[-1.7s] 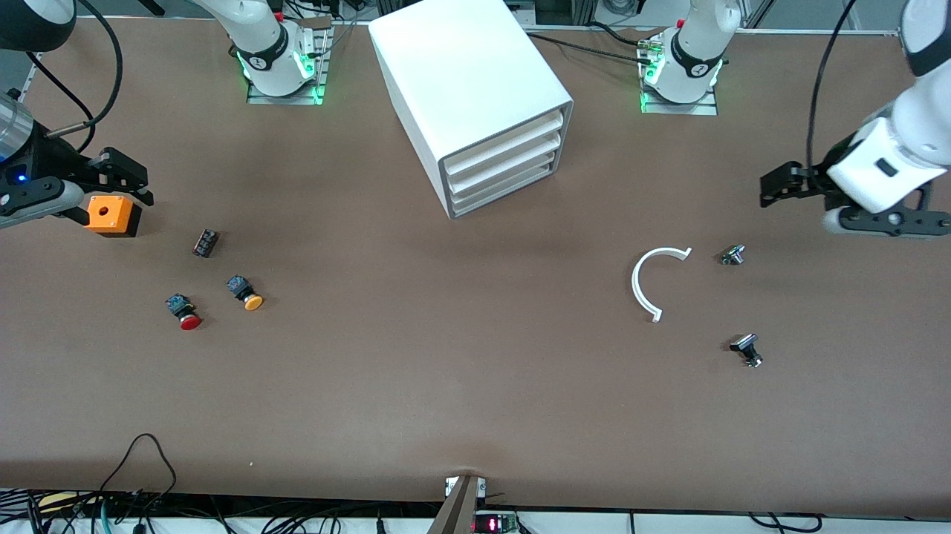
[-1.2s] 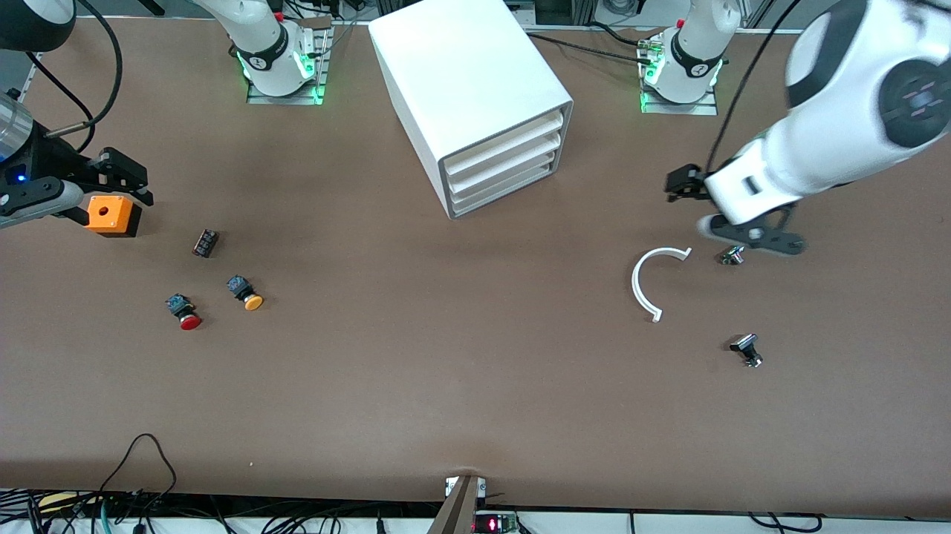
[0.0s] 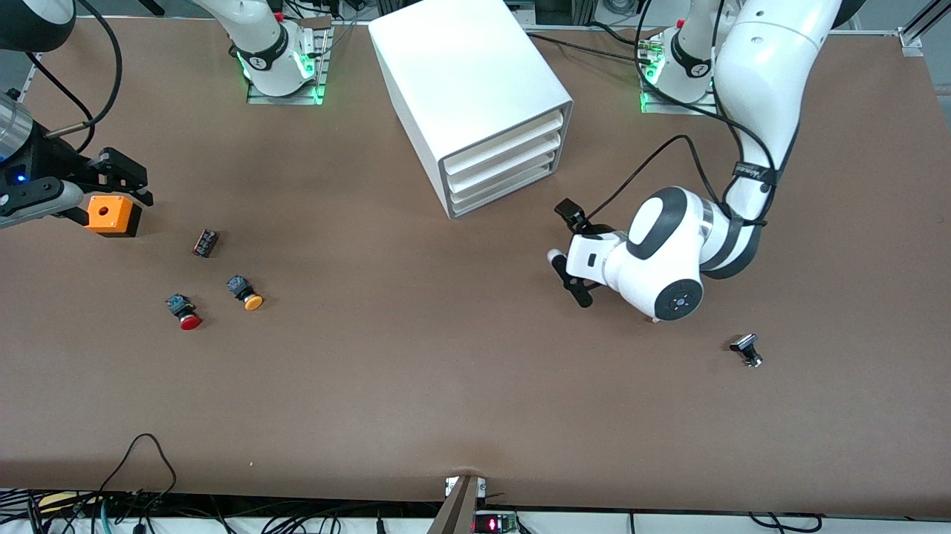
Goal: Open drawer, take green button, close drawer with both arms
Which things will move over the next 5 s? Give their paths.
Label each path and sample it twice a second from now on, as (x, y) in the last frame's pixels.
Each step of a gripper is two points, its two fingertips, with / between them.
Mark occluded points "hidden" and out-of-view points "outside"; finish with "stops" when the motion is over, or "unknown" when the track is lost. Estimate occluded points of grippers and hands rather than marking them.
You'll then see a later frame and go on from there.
white drawer: (477, 145) (477, 145) (477, 145) (477, 145) (477, 145) (477, 145) (477, 145) (482, 152) (491, 164) (501, 177) (513, 194)
robot's left gripper: (559, 209)/(579, 240) (534, 198)/(548, 229) (516, 192)/(527, 219) (511, 187)/(522, 213) (503, 178)/(513, 203) (497, 167)/(506, 193) (496, 169)/(500, 182) (498, 176)/(499, 180) (505, 192)/(507, 196) (524, 222)/(525, 227) (538, 239)/(539, 243)

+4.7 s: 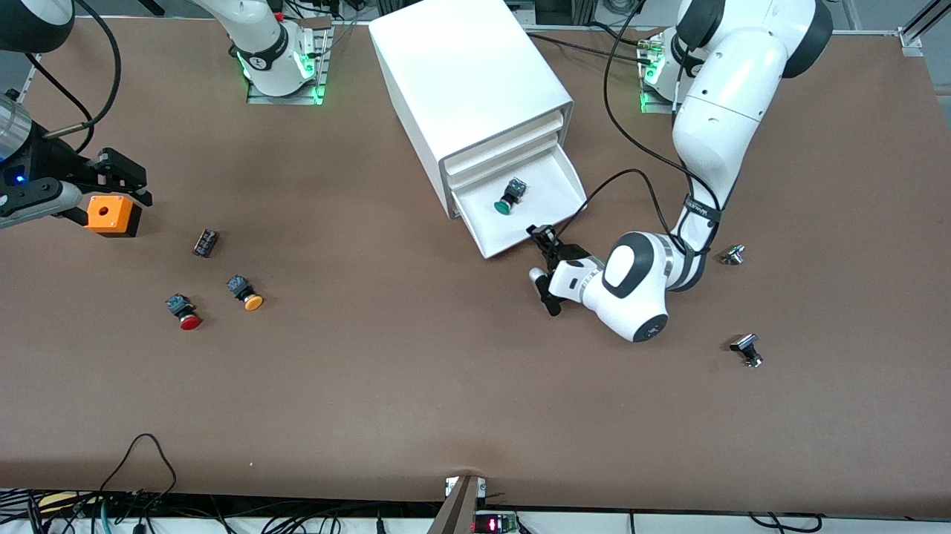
white drawer: (504, 181) (517, 200) (525, 211) stops
green push button: (510, 196) (522, 216) (529, 225) stops
robot's left gripper: (529, 229)/(530, 233) (542, 246)/(543, 250) (548, 259)/(555, 270) (547, 258)/(565, 282) (614, 253)/(640, 283) (718, 247)/(757, 270) (774, 247)/(823, 260) (779, 248)/(830, 256) stops
robot's right gripper: (89, 220)/(147, 202) (88, 220)/(147, 203) (88, 220)/(146, 203) (90, 222)/(147, 205) (99, 228)/(155, 212) (112, 230)/(167, 213) (188, 226)/(239, 204) (311, 227)/(361, 217) (420, 233)/(468, 235) (478, 216)/(521, 224) (503, 220)/(542, 231)

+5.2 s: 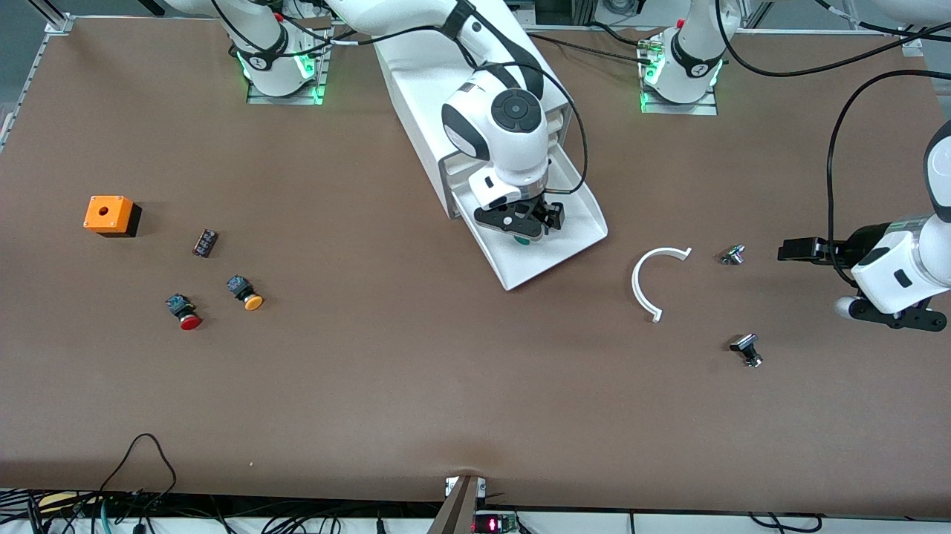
white drawer: (525, 211) (525, 211) (525, 211) (525, 211) (525, 211) (525, 211) (525, 211) (525, 211) (517, 200) (505, 182) (493, 166)
green push button: (529, 225) (529, 225) (529, 225) hidden (354, 274) (270, 292) (284, 288) stops
robot's left gripper: (781, 255)/(832, 263) (778, 255)/(830, 263) (773, 259)/(825, 267) (740, 273)/(792, 277) (657, 291)/(705, 286) (592, 294)/(633, 281) (562, 285)/(598, 268) (546, 275)/(580, 257) (540, 274)/(573, 256) (523, 253)/(557, 236) (516, 227)/(550, 211)
robot's right gripper: (506, 220)/(545, 231) (509, 226)/(542, 236) (517, 235)/(531, 239) (483, 246)/(499, 248) (343, 281)/(360, 278) (264, 298)/(278, 294) (276, 296)/(290, 293) (262, 302)/(292, 294) (210, 272)/(255, 256) (141, 219)/(192, 198) (92, 191)/(152, 169)

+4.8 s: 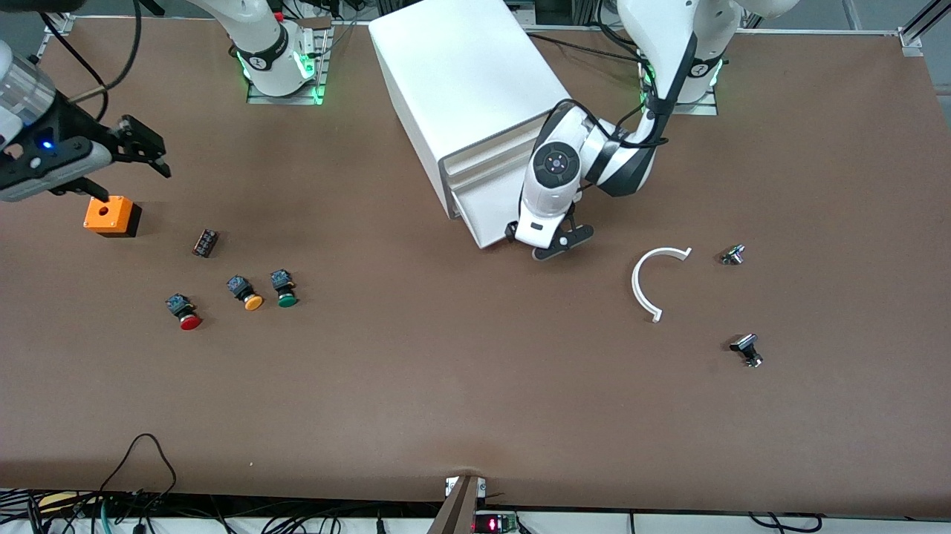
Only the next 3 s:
white drawer: (498, 172) (486, 157) (479, 147) stops
robot's left gripper: (518, 237)/(553, 220) (507, 214)/(542, 199) (495, 198)/(530, 184) (495, 196)/(530, 182) (539, 243)/(575, 223) (646, 281)/(683, 257) (747, 263)/(795, 249)
robot's right gripper: (109, 197)/(165, 175) (100, 203)/(158, 181) (96, 207)/(155, 186) stops

